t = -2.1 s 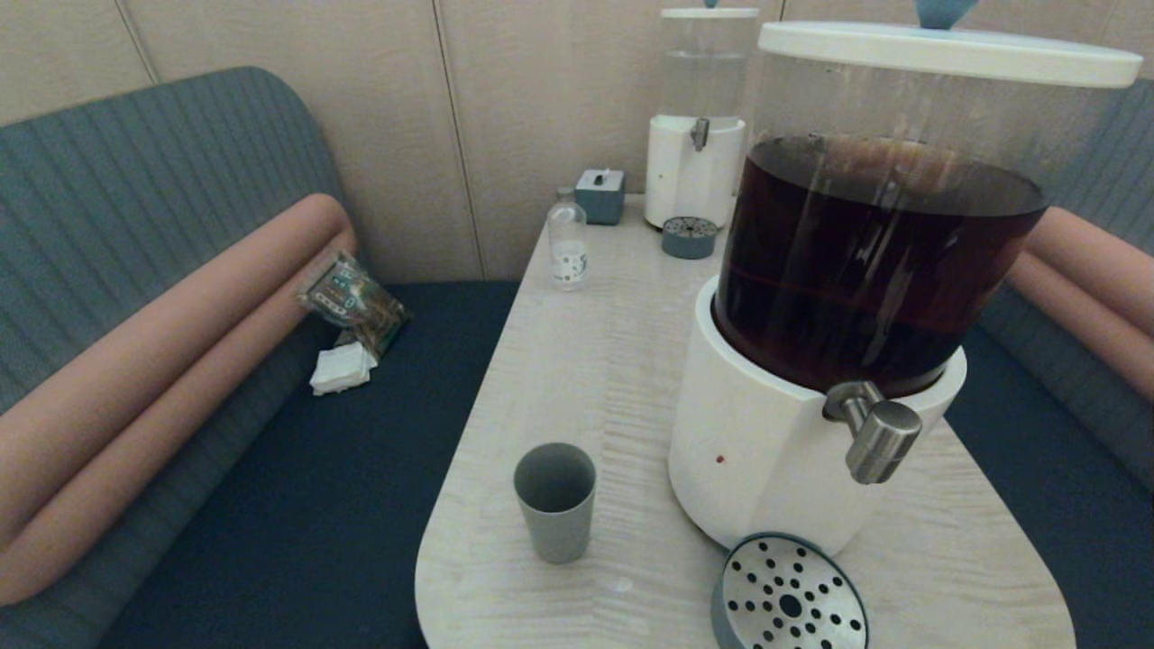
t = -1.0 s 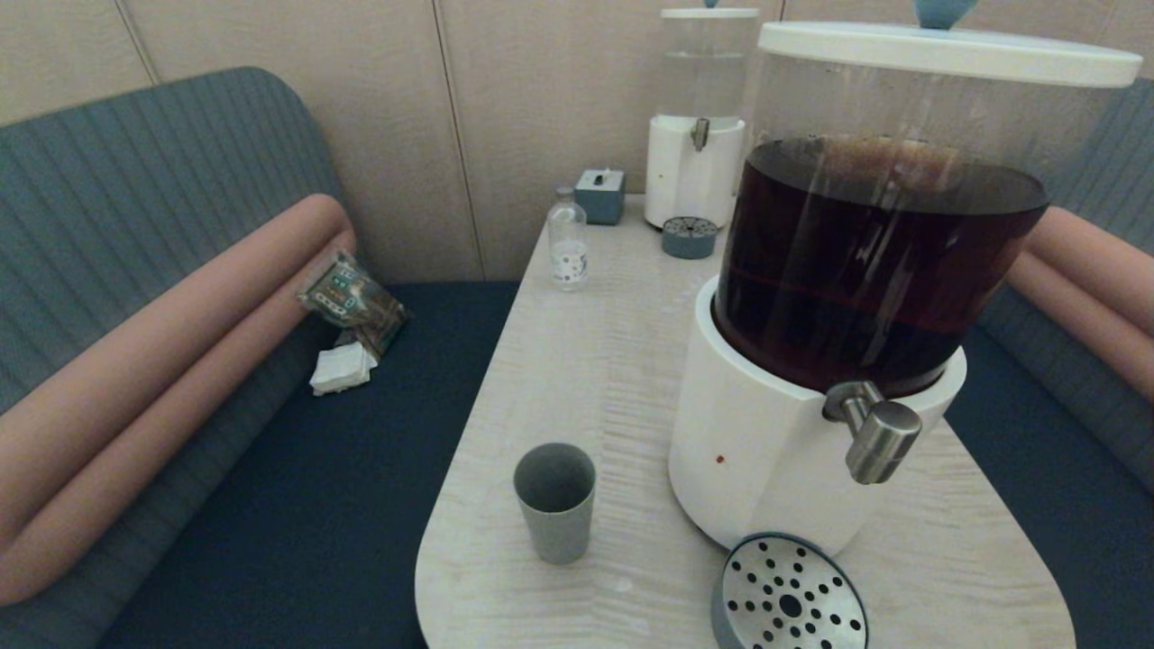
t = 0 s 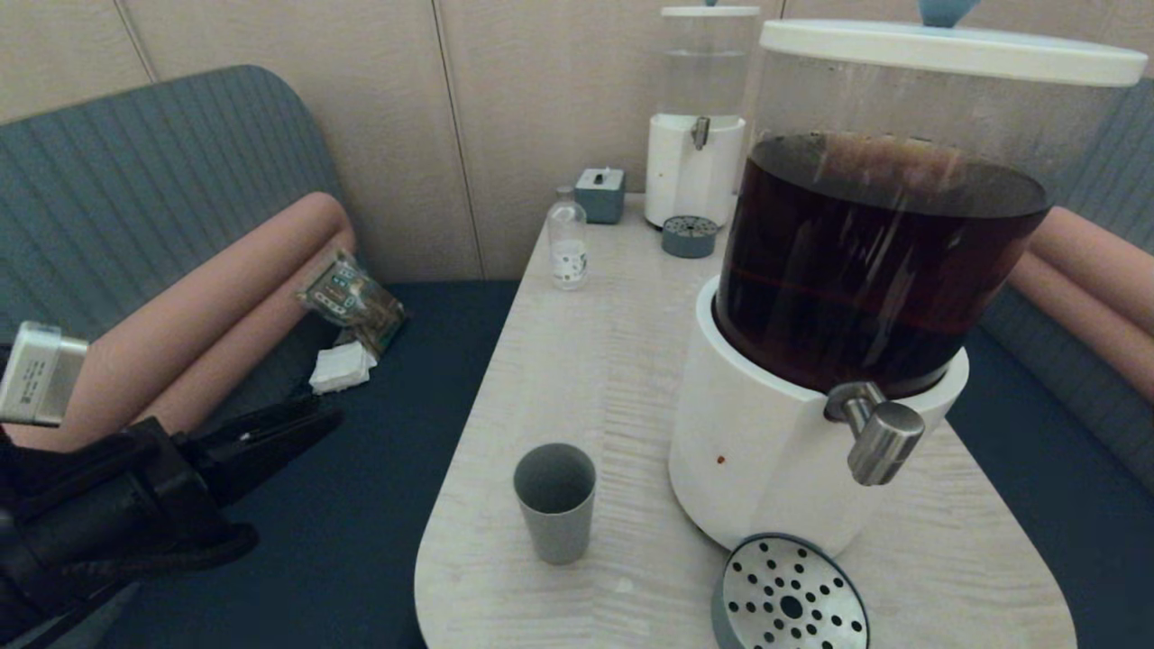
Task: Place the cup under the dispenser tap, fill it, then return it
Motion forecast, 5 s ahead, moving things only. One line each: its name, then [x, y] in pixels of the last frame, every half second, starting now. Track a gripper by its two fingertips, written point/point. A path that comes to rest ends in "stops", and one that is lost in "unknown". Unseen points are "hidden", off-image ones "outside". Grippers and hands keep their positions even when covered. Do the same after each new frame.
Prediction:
grey cup: [555, 501] [555, 501] [555, 501] [555, 501] [555, 501] [555, 501] [555, 499] [555, 495] [555, 487] [564, 492] [617, 498]
robot's left gripper: [314, 396]/[330, 405] [335, 440]/[373, 481] [390, 479]/[421, 579] [439, 494]/[462, 595] [490, 457]/[513, 543] [506, 448]/[529, 529] [529, 451]/[551, 533] [534, 440]/[559, 517] [543, 443]/[566, 511] [553, 463]/[568, 510] [605, 461]/[624, 525]

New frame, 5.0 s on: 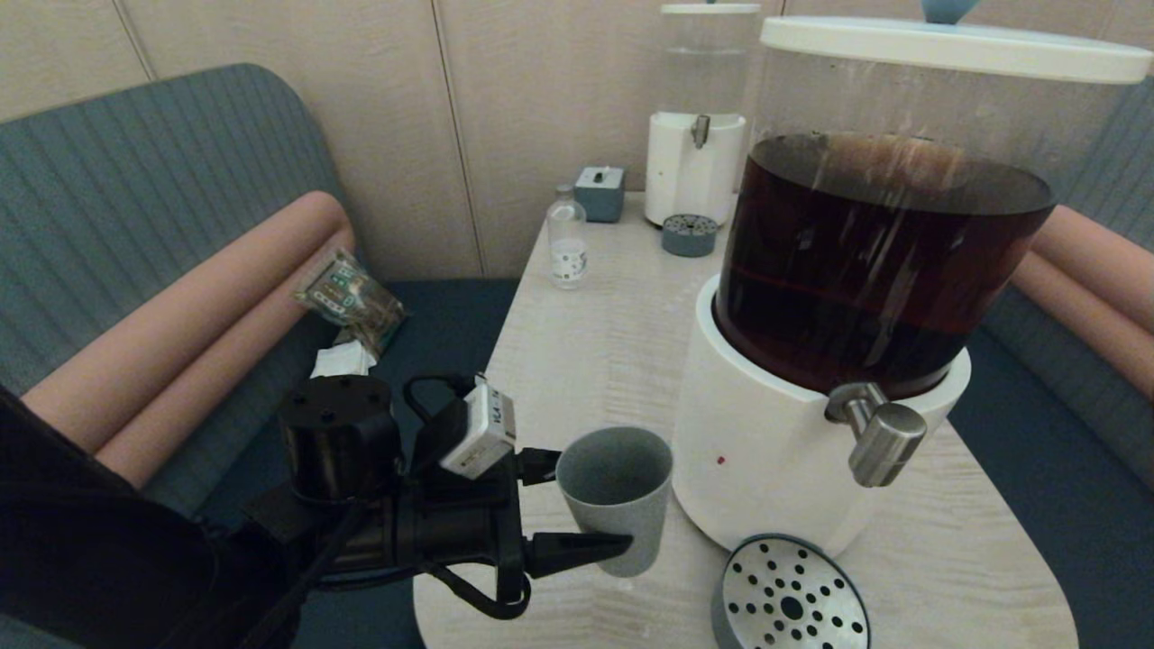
grey cup: [617, 498] [703, 508] [761, 538] [794, 559] [808, 564] [808, 568] [808, 568] [810, 568] [829, 567] stops
robot's left gripper: [605, 461]/[624, 525] [684, 464]/[716, 546] [735, 491]/[769, 572] [766, 513]/[803, 589] [777, 518]/[813, 590] [777, 524]/[812, 594] [776, 524]/[811, 593] [773, 529]/[807, 599] [764, 519]/[812, 614] [761, 513]/[817, 625] [747, 520]/[806, 647]

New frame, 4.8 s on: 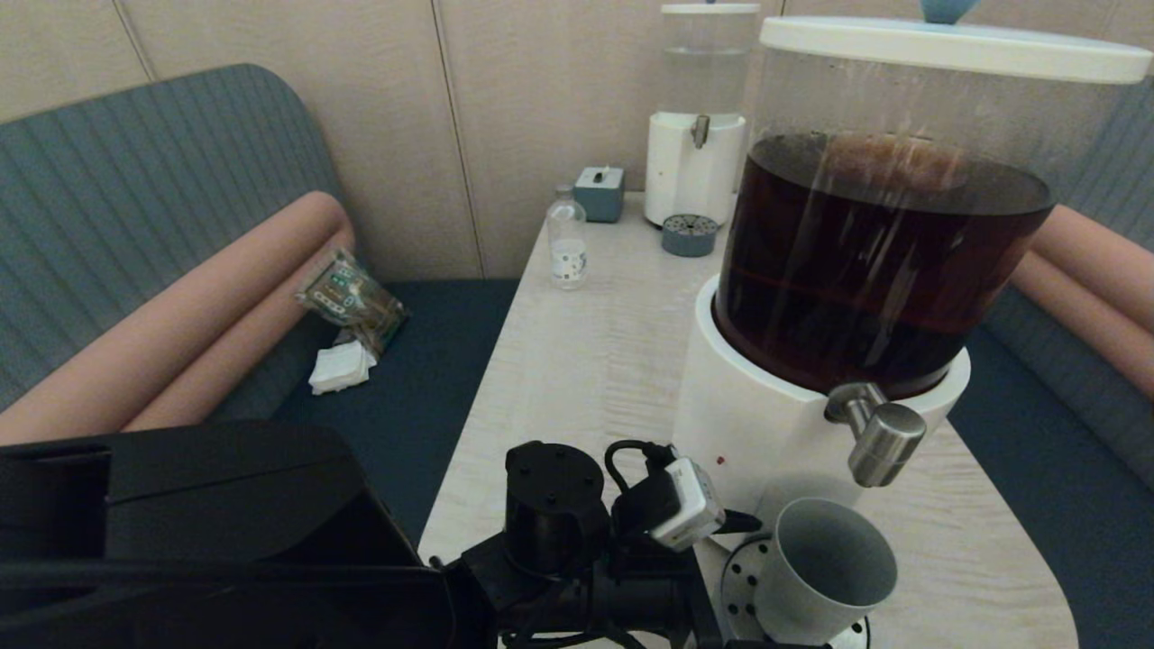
robot's left gripper: [754, 516]/[813, 636] [718, 532]/outside [578, 488]/[629, 600] [418, 403]/[421, 406] [88, 299]/[89, 298] outside outside outside outside stops

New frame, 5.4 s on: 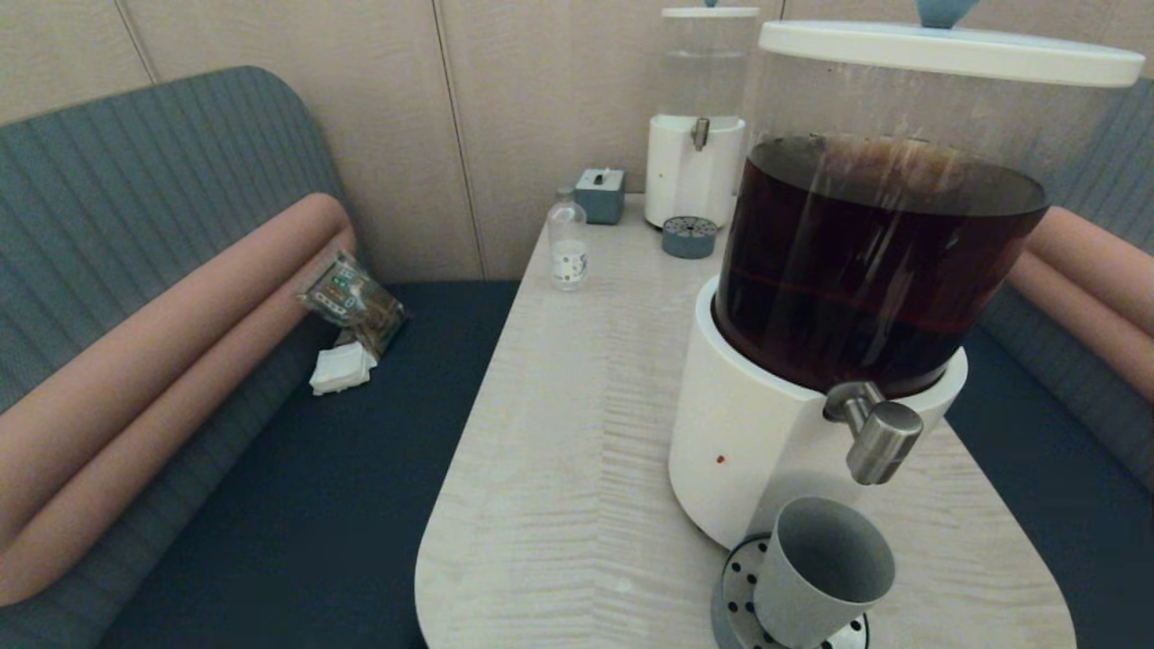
robot's right gripper: outside outside outside outside outside [1047, 363]/[1048, 362] [1019, 404]/[1020, 402] [991, 408]/[993, 407] [935, 382]/[937, 381] [909, 372]/[911, 370] [894, 376]/[896, 375]

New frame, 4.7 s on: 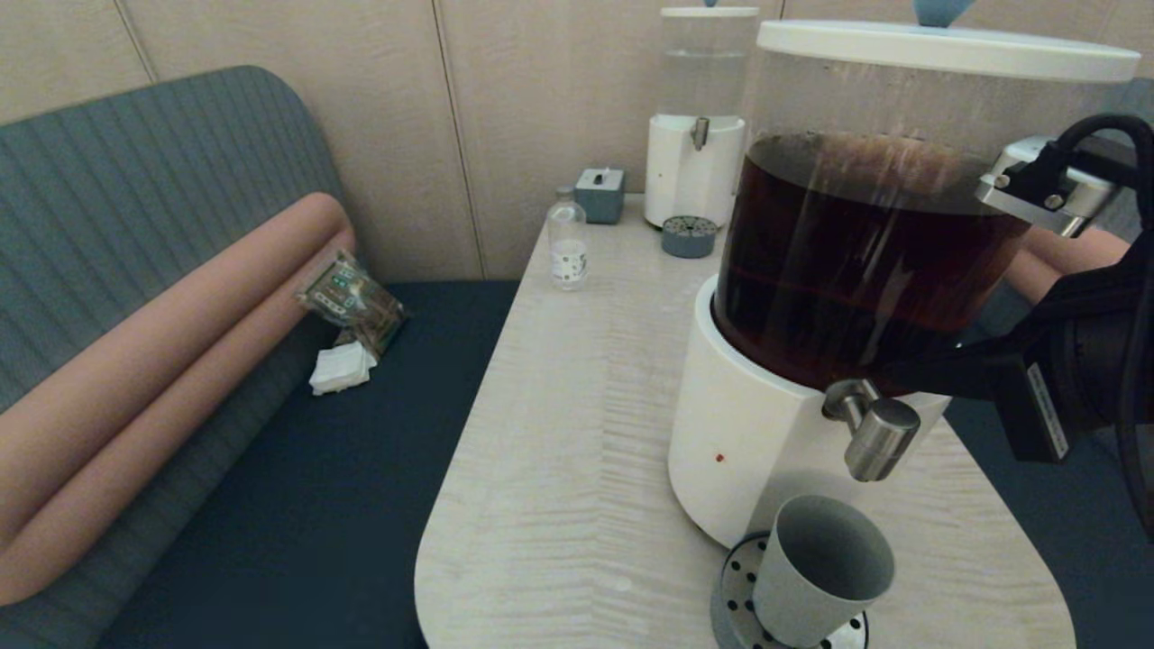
robot's right gripper: [902, 373]/[904, 371] [890, 379]/[893, 378] [881, 382]/[883, 381] [868, 391]/[870, 390] [858, 386]/[860, 385] [852, 400]/[853, 399] [851, 401]/[852, 400] [857, 380]/[858, 379] [884, 372]/[886, 371] [988, 365]/[989, 364] outside

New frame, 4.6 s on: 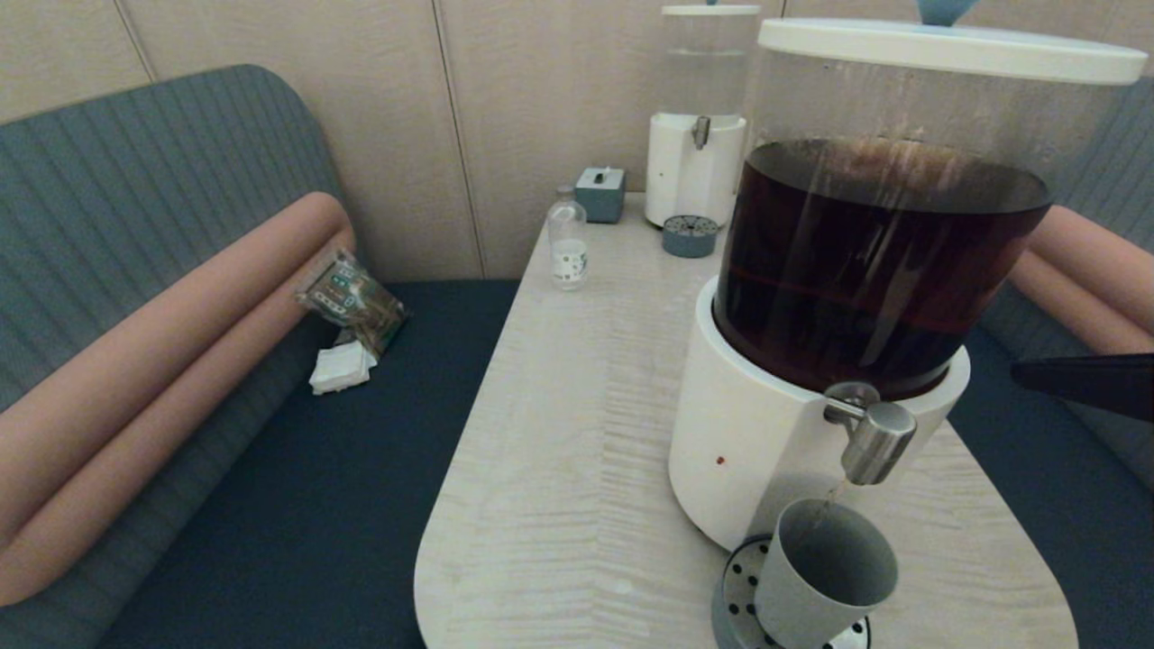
robot's right gripper: [1027, 374]/[1029, 372] outside outside outside outside outside outside outside stops

